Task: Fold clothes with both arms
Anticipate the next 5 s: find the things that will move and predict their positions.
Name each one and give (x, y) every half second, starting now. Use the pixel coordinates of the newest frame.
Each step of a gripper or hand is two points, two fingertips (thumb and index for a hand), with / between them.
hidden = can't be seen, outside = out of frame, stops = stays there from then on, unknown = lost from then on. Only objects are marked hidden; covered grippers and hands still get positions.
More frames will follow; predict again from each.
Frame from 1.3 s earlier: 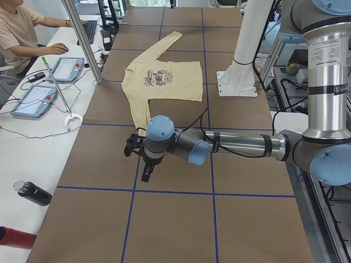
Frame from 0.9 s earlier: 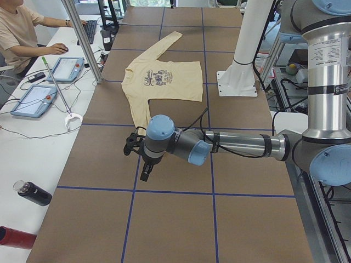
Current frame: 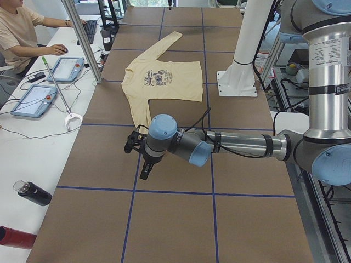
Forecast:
robot's right gripper: (170, 11)/(170, 6) (165, 21)/(166, 17) (166, 27)/(167, 24) (172, 29)/(173, 26) (174, 31)/(176, 28) (175, 32)/(176, 29) stops

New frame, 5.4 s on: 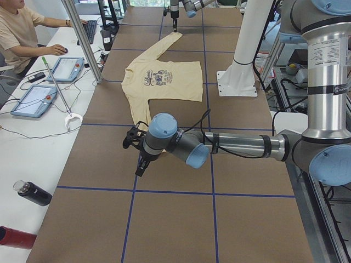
human hand on the left: (63, 48)/(67, 50) (63, 48)/(67, 50) (63, 48)/(67, 50) (63, 48)/(67, 50) (63, 48)/(67, 50) (63, 48)/(67, 50) (59, 42)/(63, 44) (50, 31)/(55, 34) (40, 20)/(44, 22) (20, 8)/(24, 6) (13, 4)/(17, 1)
robot's left gripper: (139, 172)/(148, 155) (139, 171)/(148, 154) (138, 170)/(148, 153) (137, 169)/(147, 153) (138, 169)/(148, 153) (138, 169)/(147, 152) (137, 169)/(147, 152) (137, 167)/(147, 151) (143, 154)/(150, 138) (148, 154)/(153, 138) (149, 158)/(153, 144)
robot's right gripper: (175, 33)/(175, 33) (170, 34)/(170, 34) (160, 41)/(160, 41) (151, 47)/(151, 47) (142, 56)/(142, 56) (141, 67)/(141, 67) (145, 76)/(145, 76) (142, 82)/(144, 80) (138, 76)/(143, 72) (142, 56)/(146, 51) (148, 39)/(150, 35)

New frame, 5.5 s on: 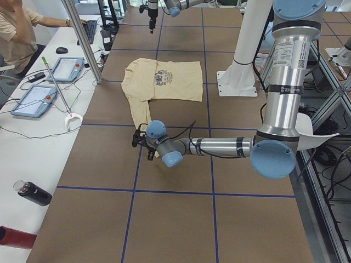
human hand on the left: (10, 2)/(14, 0) (28, 18)/(33, 17) (47, 33)/(52, 34) (64, 48)/(69, 49) stops
robot's left gripper: (150, 158)/(153, 146) (153, 158)/(155, 148) (155, 160)/(157, 151) (156, 160)/(157, 152) (156, 159)/(157, 153) (156, 159)/(157, 153) (156, 159)/(157, 153) (156, 159)/(158, 153) (157, 158)/(158, 154) (157, 156)/(157, 156) (158, 155)/(158, 155)

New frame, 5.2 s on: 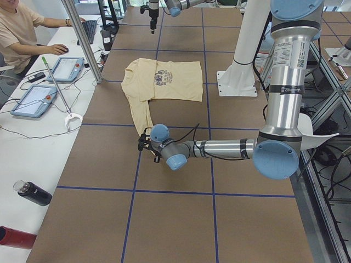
yellow long-sleeve printed shirt: (157, 88) (157, 88) (157, 88) (157, 88) (157, 88) (157, 88) (157, 87) (158, 86) (158, 84) (159, 82) (160, 81)
human hand on the right: (82, 24)/(86, 21) (82, 24)/(86, 21) (82, 24)/(86, 21) (82, 24)/(86, 21) (82, 24)/(86, 21) (83, 20)/(87, 18) (84, 17)/(89, 15) stops
robot's left gripper: (159, 156)/(159, 155) (159, 158)/(160, 153) (159, 158)/(160, 153) (159, 158)/(160, 153) (159, 156)/(160, 155) (159, 146)/(159, 146) (152, 118)/(152, 118) (145, 91)/(145, 91) (144, 70)/(144, 70) (147, 57)/(147, 57) (149, 49)/(149, 49)

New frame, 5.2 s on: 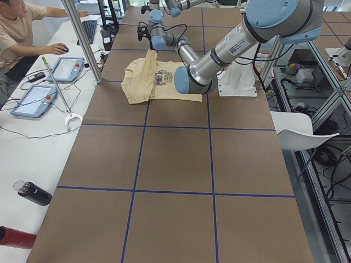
robot's left gripper: (151, 49)/(151, 49) (153, 51)/(153, 50) (155, 53)/(154, 43) (159, 62)/(158, 52) (156, 77)/(156, 67) (155, 83)/(154, 72) stops
robot's right gripper: (154, 34)/(156, 29) (154, 34)/(156, 29) (153, 36)/(156, 31) (163, 44)/(168, 40) (184, 53)/(189, 49) (194, 58)/(200, 55) (196, 62)/(202, 59) (196, 63)/(201, 61) (196, 64)/(201, 61) (197, 64)/(200, 62) (198, 62)/(198, 62)

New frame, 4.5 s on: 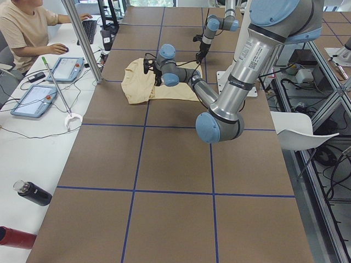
robot's left gripper: (155, 85)/(155, 74) (155, 85)/(155, 75) (163, 89)/(161, 78) (184, 96)/(180, 84) (197, 103)/(192, 92) (201, 101)/(196, 91) (201, 103)/(197, 96) (200, 102)/(197, 97) (201, 102)/(197, 97) (202, 103)/(199, 97) (202, 102)/(200, 99)

